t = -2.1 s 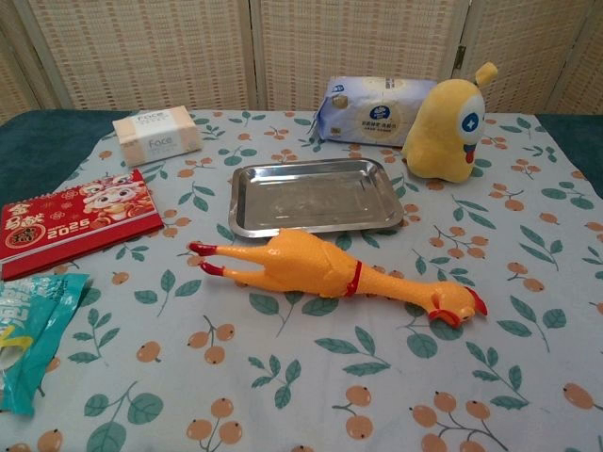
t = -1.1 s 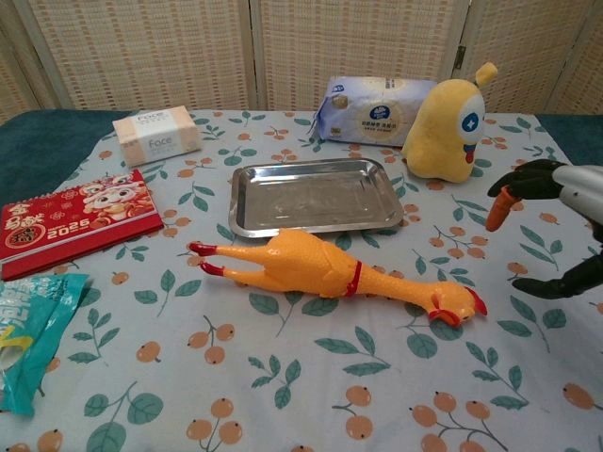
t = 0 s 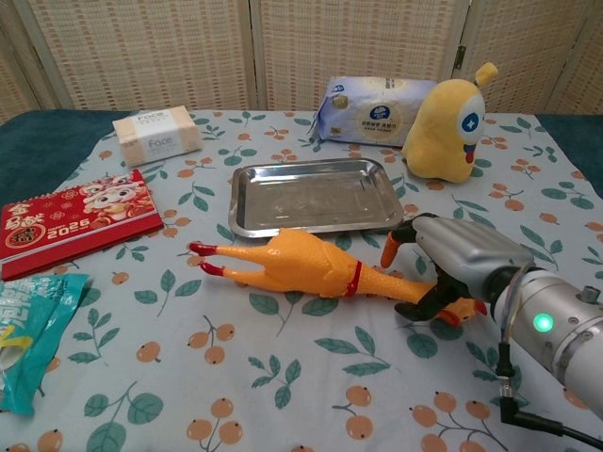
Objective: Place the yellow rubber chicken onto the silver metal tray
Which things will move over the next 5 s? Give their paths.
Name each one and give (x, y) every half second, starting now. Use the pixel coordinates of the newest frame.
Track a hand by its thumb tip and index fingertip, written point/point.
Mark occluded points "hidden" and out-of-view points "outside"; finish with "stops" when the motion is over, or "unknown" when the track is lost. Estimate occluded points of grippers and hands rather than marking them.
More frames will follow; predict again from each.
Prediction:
yellow rubber chicken: (335, 274) (337, 274) (335, 248) (300, 191) (254, 176) (243, 176) (232, 175) (231, 172) (234, 169) (237, 173) (242, 181)
left robot hand: outside outside outside outside (65, 219)/(129, 137) (132, 199)/(184, 112) (149, 195)/(200, 109) (161, 195)/(209, 111) (165, 196)/(207, 127) (171, 191)/(202, 144) (167, 215)/(204, 160)
right robot hand: (397, 308)/(385, 265) (387, 303)/(388, 278) (374, 268)/(375, 241) (341, 212)/(341, 181) (298, 199)/(300, 165) (285, 199)/(289, 166) (270, 200)/(274, 167) (260, 194)/(266, 160) (263, 180)/(268, 148) (262, 173)/(271, 145) (265, 169)/(274, 144)

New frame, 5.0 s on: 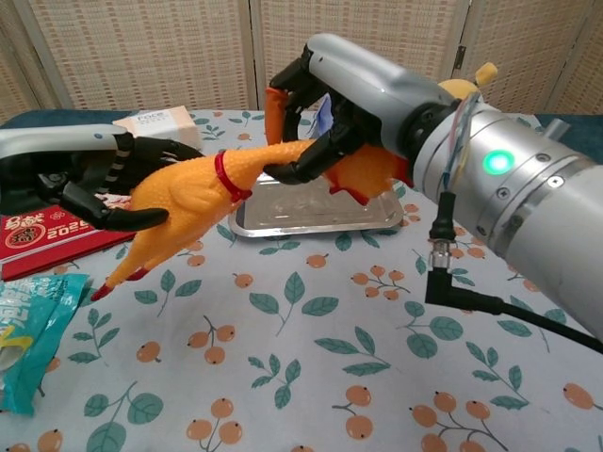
yellow rubber chicken: (242, 181) (244, 170) (245, 166) (249, 161) (256, 155) (282, 143) (326, 137) (344, 154) (340, 175) (337, 191) (343, 205)
silver metal tray: (315, 196) (315, 196) (315, 196) (315, 196) (315, 196) (315, 196) (315, 196) (312, 195) (306, 193) (301, 198) (302, 208)
left robot hand: (167, 215)/(204, 160) (157, 226)/(200, 150) (161, 208)/(191, 141) (166, 193)/(186, 134) (148, 148)/(181, 88) (93, 83)/(138, 24) (53, 99)/(94, 34) (44, 126)/(86, 61) (45, 138)/(88, 77) stops
right robot hand: (265, 169)/(274, 144) (269, 159)/(278, 135) (269, 159)/(278, 135) (274, 158)/(283, 133) (284, 155)/(294, 131) (311, 149)/(322, 126) (351, 143)/(360, 123) (366, 161)/(372, 143) (363, 186)/(368, 170) (365, 209)/(369, 191) (389, 220)/(379, 168)

